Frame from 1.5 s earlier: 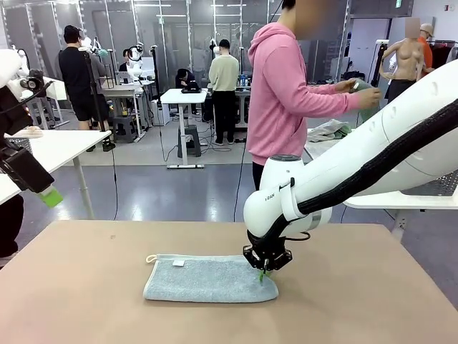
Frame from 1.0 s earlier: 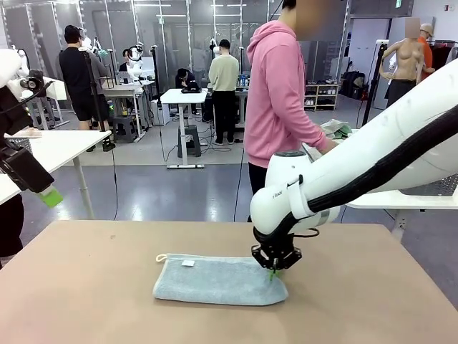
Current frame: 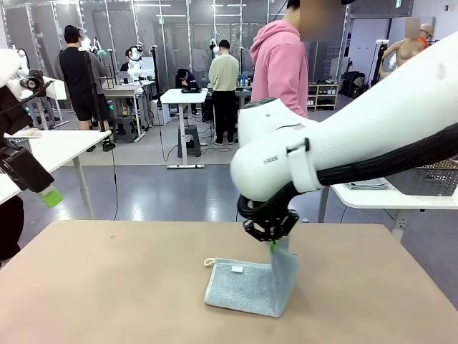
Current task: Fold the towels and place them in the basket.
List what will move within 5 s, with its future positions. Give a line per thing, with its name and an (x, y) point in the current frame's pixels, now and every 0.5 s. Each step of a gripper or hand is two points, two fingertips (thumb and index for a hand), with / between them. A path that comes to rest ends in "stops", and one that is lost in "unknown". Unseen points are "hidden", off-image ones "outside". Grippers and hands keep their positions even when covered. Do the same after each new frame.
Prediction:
light blue towel: (254, 282) (248, 282) (241, 282) (241, 285) stops
robot's right gripper: (280, 249)/(278, 250) (240, 260)/(238, 261) (235, 263)/(212, 266) (234, 262)/(206, 265) (239, 260)/(206, 263) (238, 261)/(205, 263) (238, 261)/(205, 263) (238, 258)/(205, 261) (275, 257)/(240, 249) (289, 279)/(261, 261) (284, 288)/(259, 267)

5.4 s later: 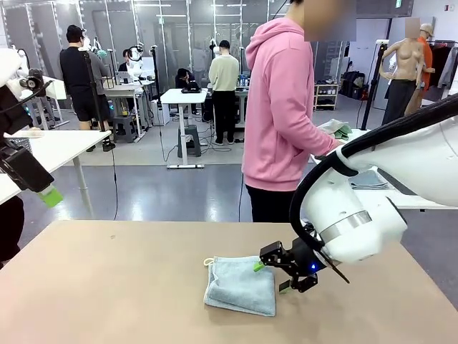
light blue towel: (240, 285) (240, 285) (232, 285) (230, 285) (241, 283) (253, 281) (296, 285) (366, 291) (384, 294) (385, 298) (385, 298)
cream towel: (325, 130) (325, 130) (325, 130) (325, 130) (325, 130) (325, 130) (325, 130) (325, 130) (325, 130) (326, 129) (336, 118)
hand on the left: (346, 148)/(349, 155) outside (372, 178)/(369, 185) (363, 176)/(360, 185) (340, 184)/(334, 190) (316, 192)/(308, 194) (307, 198)/(297, 200) (296, 203)/(286, 205) (293, 197)/(283, 199) (298, 171)/(293, 176) (281, 169)/(277, 174)
hand on the right: outside outside outside outside outside outside outside outside (312, 115)/(317, 114) (323, 120)/(331, 122) (345, 100)/(351, 99)
robot's right gripper: (279, 290)/(256, 270) (262, 285)/(257, 280) (257, 285)/(256, 283) (255, 284)/(254, 283) (255, 284)/(254, 283) (259, 273)/(257, 272) (318, 277)/(317, 276) (393, 284)/(391, 283) (425, 284)/(396, 272) (430, 279)/(395, 268) (430, 279)/(393, 268)

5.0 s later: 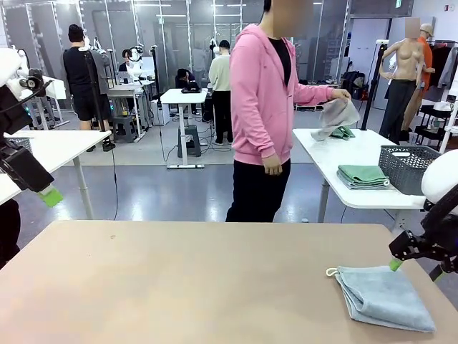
cream towel: (336, 118) (255, 159) (219, 177) (212, 192) (208, 177) (203, 242) (203, 291) stops
hand on the left: (281, 169)/(277, 174) (251, 143)/(253, 151) (209, 155)/(212, 163) (186, 168)/(188, 176) (156, 125)/(156, 135) (155, 191)/(148, 200) (165, 249)/(156, 256) (172, 239)/(164, 246) (214, 209)/(209, 216) (261, 183)/(259, 191) (289, 188)/(281, 193)
hand on the right: (345, 100)/(351, 99) (263, 126)/(269, 129) (239, 151)/(242, 157) (240, 172)/(242, 177) (257, 123)/(260, 131) (259, 188)/(264, 192) (260, 247)/(267, 248) (272, 232)/(281, 237) (271, 207)/(277, 214) (263, 189)/(266, 194) (284, 164)/(287, 167)
robot's left gripper: (57, 202)/(33, 186) (57, 202)/(33, 186) (57, 202)/(33, 186) (57, 202)/(33, 186) (57, 202)/(34, 186) (57, 202)/(34, 186) (57, 202)/(34, 186) (57, 202)/(34, 186) (57, 202)/(34, 186) (57, 203)/(34, 186) (71, 251)/(64, 220)
robot's right gripper: (430, 279)/(393, 268) (430, 279)/(393, 267) (431, 280)/(394, 268) outside/(448, 204) outside outside outside outside outside outside (429, 199)/(430, 228)

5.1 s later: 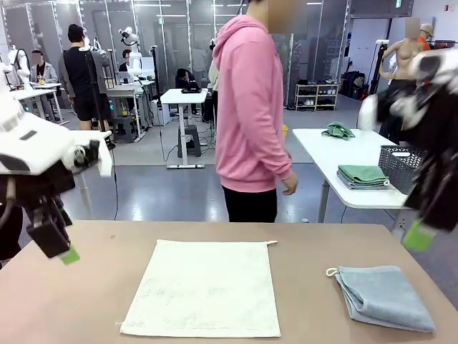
green towel: (339, 130) (339, 130) hidden hidden hidden (338, 120) (332, 135) (342, 137) (372, 123) (387, 119) (347, 152)
hand on the left: (294, 188)/(286, 193) (313, 192)/(308, 199) outside outside outside (341, 101)/(344, 107) (334, 125)/(333, 133) (341, 130)/(338, 139) (367, 106)/(367, 115) (377, 100)/(378, 109) (335, 154)/(331, 162)
hand on the right: (288, 158)/(291, 161) outside outside outside outside (335, 86)/(335, 92) (327, 107)/(333, 108) (329, 113)/(337, 112) (346, 96)/(353, 96) (359, 82)/(365, 84) outside
robot's left gripper: (74, 263)/(70, 229) (103, 298)/(108, 262) (110, 305)/(115, 269) (111, 310)/(117, 274) (122, 320)/(131, 285) (129, 324)/(137, 290) (127, 330)/(136, 297) outside/(134, 311) outside/(134, 313) outside/(133, 318) (130, 338)/(132, 327)
robot's right gripper: (406, 213)/(409, 248) (328, 270)/(331, 312) (318, 274)/(319, 315) (312, 281)/(313, 322) (287, 296)/(290, 337) (277, 306)/outside (275, 319)/outside (273, 321)/outside (271, 315)/outside (268, 322)/outside (267, 323)/(269, 342)

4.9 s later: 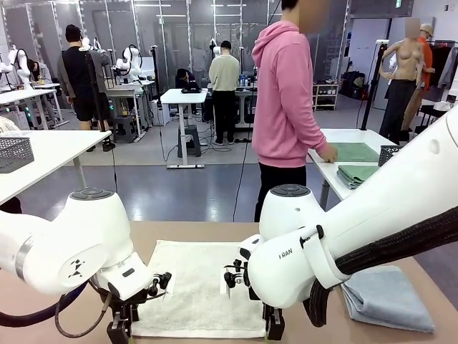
cream towel: (205, 290) (205, 292) (206, 293) (208, 294) (210, 292) (208, 290) (212, 284) (212, 279) stops
green towel: (348, 152) (343, 152) hidden hidden hidden (336, 148) (362, 172) stops
hand on the left: (336, 154)/(333, 162) (328, 155)/(324, 163) (343, 149)/(340, 157) (357, 143)/(355, 151) (367, 141)/(366, 149) outside outside outside outside outside outside
hand on the right: outside outside outside outside outside outside outside (333, 120)/(339, 119) outside outside (330, 132)/(336, 132)
robot's left gripper: (130, 336)/(131, 334) (132, 333)/(134, 324) (135, 329)/(135, 328) (150, 317)/(150, 315) (145, 301)/(145, 300) (139, 295)/(139, 294) (154, 257)/(154, 257) (159, 251)/(159, 250) (162, 249)/(162, 248) (161, 249)/(161, 249) (162, 253)/(162, 252)
robot's right gripper: (268, 331)/(268, 336) (267, 329)/(268, 334) (268, 329)/(268, 333) (267, 319)/(267, 323) (274, 302)/(274, 306) (270, 285)/(270, 288) (270, 264)/(269, 266) (269, 257)/(269, 260) (267, 257)/(266, 259) (265, 260)/(265, 262) (268, 264)/(268, 265)

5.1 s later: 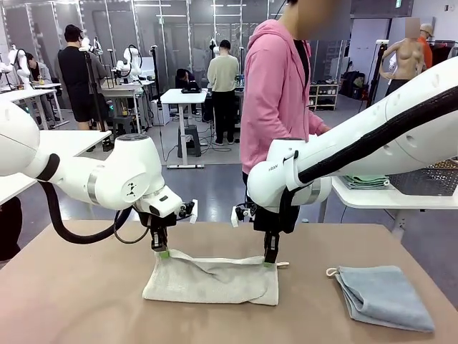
dark gray plastic basket: (419, 171) (419, 171) (419, 171) (419, 171) hidden hidden hidden hidden (366, 146) (363, 145) (359, 145)
hand on the left: outside outside outside outside outside outside (275, 202)/(268, 206) outside outside (348, 166)/(348, 174) (353, 166)/(350, 175)
hand on the right: (330, 132)/(336, 132) outside outside outside (343, 138)/(350, 138) (360, 142)/(368, 141) (364, 142)/(372, 140) (348, 136)/(355, 134) (336, 130)/(342, 129) (340, 126)/(348, 125) (346, 132)/(352, 130)
robot's left gripper: (162, 254)/(162, 251) (160, 259)/(162, 240) (158, 259)/(159, 237) (158, 265)/(157, 241) (157, 260)/(154, 237) (126, 235)/(113, 211) (61, 199)/(41, 175) (38, 204)/(17, 180) (35, 209)/(15, 184) (35, 209)/(15, 184) outside
robot's right gripper: (268, 263)/(268, 267) (267, 253)/(266, 270) (272, 249)/(271, 269) (274, 250)/(271, 271) (275, 248)/(269, 269) (287, 250)/(263, 262) (297, 271)/(268, 276) (299, 278)/(269, 279) (299, 278)/(268, 277) (299, 278)/(268, 276) (293, 280)/(264, 275)

